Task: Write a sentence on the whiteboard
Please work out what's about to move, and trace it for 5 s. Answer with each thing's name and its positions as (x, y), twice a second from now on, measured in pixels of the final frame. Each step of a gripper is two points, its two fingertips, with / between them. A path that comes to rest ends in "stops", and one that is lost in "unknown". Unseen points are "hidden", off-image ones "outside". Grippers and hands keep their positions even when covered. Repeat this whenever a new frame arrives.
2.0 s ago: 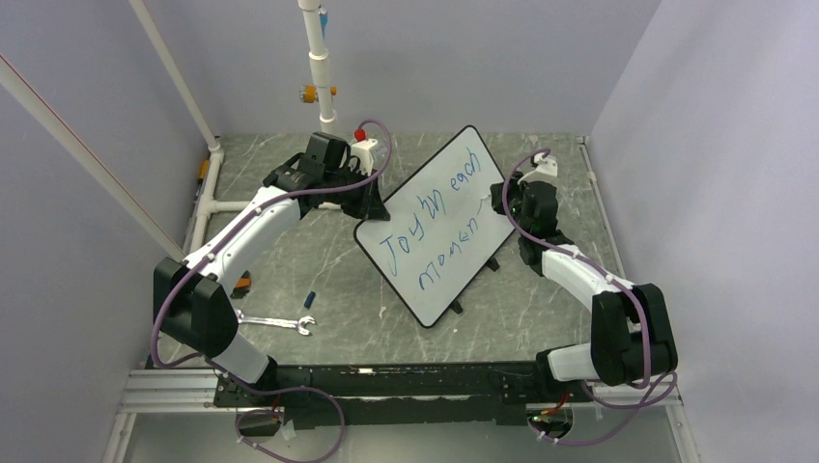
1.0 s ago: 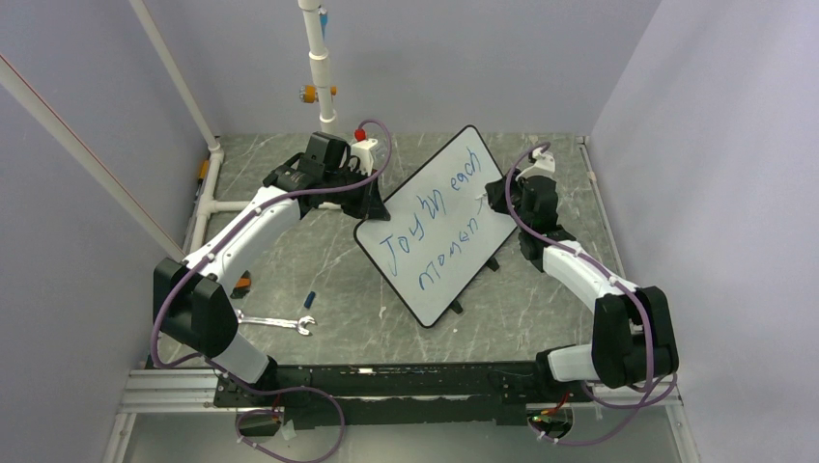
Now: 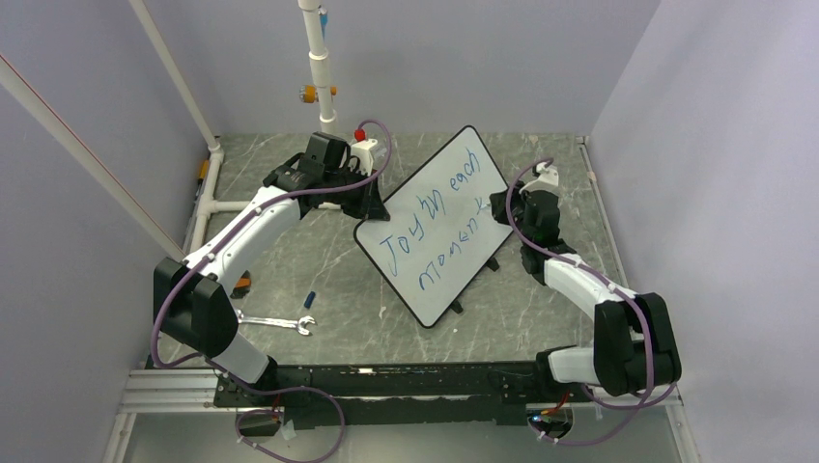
whiteboard: (440, 226) (440, 226) (440, 226) (441, 226) (442, 226) (441, 229) (455, 224) (458, 222) (450, 223) (442, 227) (437, 232)
white marker pen: (499, 201) (502, 199) (506, 198) (516, 188) (533, 183) (544, 188) (543, 198) (543, 205) (542, 208) (539, 210) (537, 213)
robot's left gripper: (386, 216)/(386, 216) (386, 216)/(386, 216) (386, 216)/(386, 216) (387, 215)/(387, 215) (390, 215)/(390, 215) (388, 219)/(388, 219) (399, 219)/(399, 219) (414, 210)/(414, 210) (401, 215)/(401, 215) (390, 225)/(390, 225) (379, 230)/(383, 231)
robot's right gripper: (491, 196)/(494, 197) (497, 208)/(500, 209) (500, 201)/(504, 202) (508, 183)/(511, 184) (537, 163)/(540, 164) (543, 179)/(546, 180) (540, 192)/(543, 193) (541, 197)/(545, 198) (539, 200)/(543, 200) (535, 204)/(539, 205) (534, 205)/(537, 205)

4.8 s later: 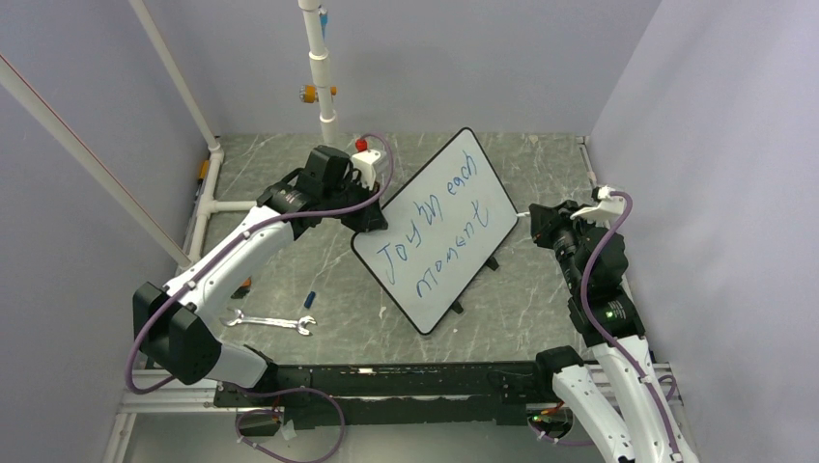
robot's left gripper: (384, 229)/(386, 229) (374, 232)/(380, 235) (363, 242)/(376, 251) (363, 233)/(381, 245) (346, 222)/(374, 237) (297, 272)/(326, 283) (295, 287)/(324, 292) (296, 297)/(321, 297) (308, 304)/(323, 302) (314, 302)/(318, 301) (324, 296)/(324, 296)

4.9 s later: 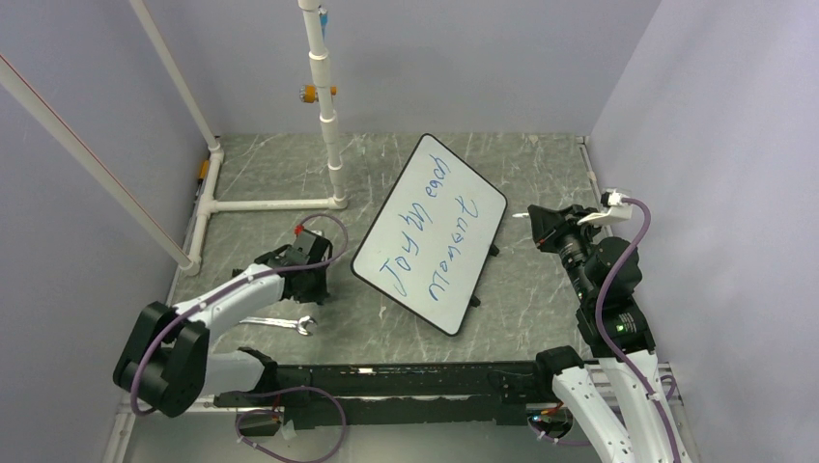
white marker pen: (535, 212) (526, 212) (510, 213) (492, 215) (484, 211) (459, 210) (434, 211) (423, 212) stops
blue marker cap: hidden hidden hidden (345, 234) (379, 220) (393, 224) stops
robot's left gripper: (322, 298)/(322, 298) (324, 269)/(324, 269) (324, 260)/(324, 260) (345, 237)/(345, 237) (384, 223)/(384, 223) (400, 227)/(400, 227) (397, 232)/(397, 232) stops
robot's right gripper: (532, 205)/(536, 206) (524, 205)/(528, 205) (507, 205)/(510, 205) (490, 206)/(493, 206) (483, 200)/(485, 200) (446, 203)/(449, 202) (429, 201)/(431, 201) (421, 202)/(423, 202) (417, 202)/(419, 201) stops

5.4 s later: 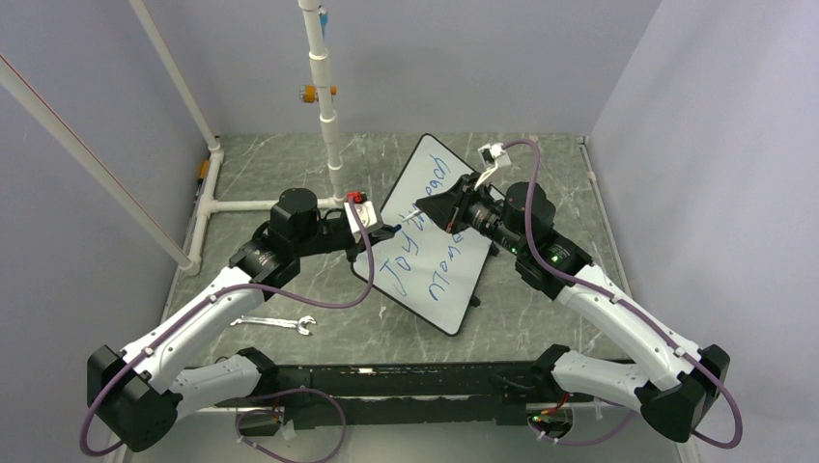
white marker pen: (421, 210) (420, 211) (416, 215) (412, 219) (405, 224) (398, 224) (395, 224) (395, 220) (395, 219) (421, 248) (418, 273)
blue marker cap: (394, 229) (394, 229) (393, 230) (393, 231) (390, 233) (384, 234) (381, 235) hidden hidden (407, 269) (406, 294)
robot's left gripper: (394, 234)/(394, 234) (394, 234)/(394, 234) (395, 233)/(395, 233) (395, 234)/(395, 234) (391, 239)/(391, 239) (386, 238)/(386, 238) (383, 240)/(383, 240) (384, 237)/(384, 237) (387, 243)/(387, 244) (366, 228)/(373, 270) (392, 264)/(390, 299)
robot's right gripper: (418, 201)/(421, 200) (416, 203)/(419, 203) (414, 205)/(416, 204) (408, 210)/(411, 209) (396, 218)/(399, 217) (389, 216)/(392, 215) (384, 219)/(388, 219) (383, 216)/(386, 215) (380, 219)/(383, 217) (404, 241)/(407, 238) (400, 278)/(400, 273)

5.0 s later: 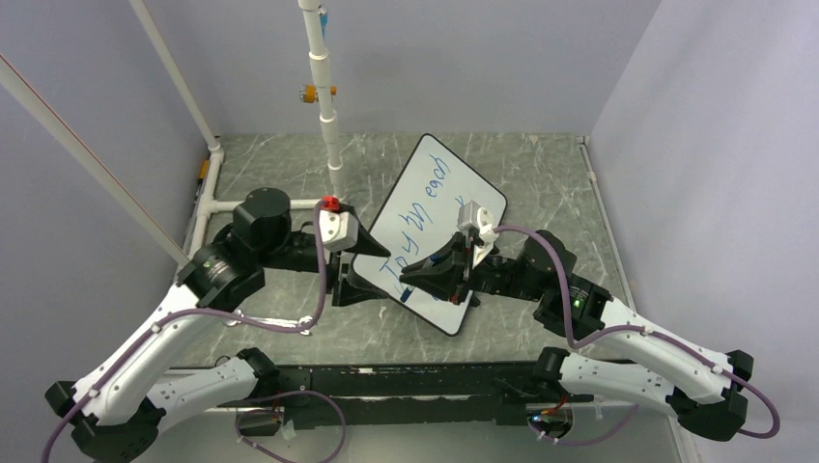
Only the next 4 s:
white marker pen: (418, 274) (411, 277) (410, 269) (395, 247) (349, 232) (311, 248) (311, 267) (322, 272) (324, 272)
blue marker cap: (406, 294) (395, 295) (397, 294) (383, 274) (344, 260) (311, 280) (311, 291) (322, 293) (324, 293)
robot's left gripper: (390, 258)/(388, 294) (400, 281)/(395, 304) (405, 292)/(405, 292) (395, 272)/(395, 272) (354, 257)/(354, 257) (315, 271)/(315, 271) (313, 284)/(314, 284) (296, 282)/(328, 279) (275, 261)/(312, 258)
robot's right gripper: (401, 275)/(402, 271) (390, 281)/(391, 276) (390, 277)/(392, 263) (409, 258)/(433, 222) (415, 250)/(449, 227) (432, 242)/(471, 228) (442, 242)/(482, 232) (445, 236)/(483, 229) (460, 233)/(500, 233)

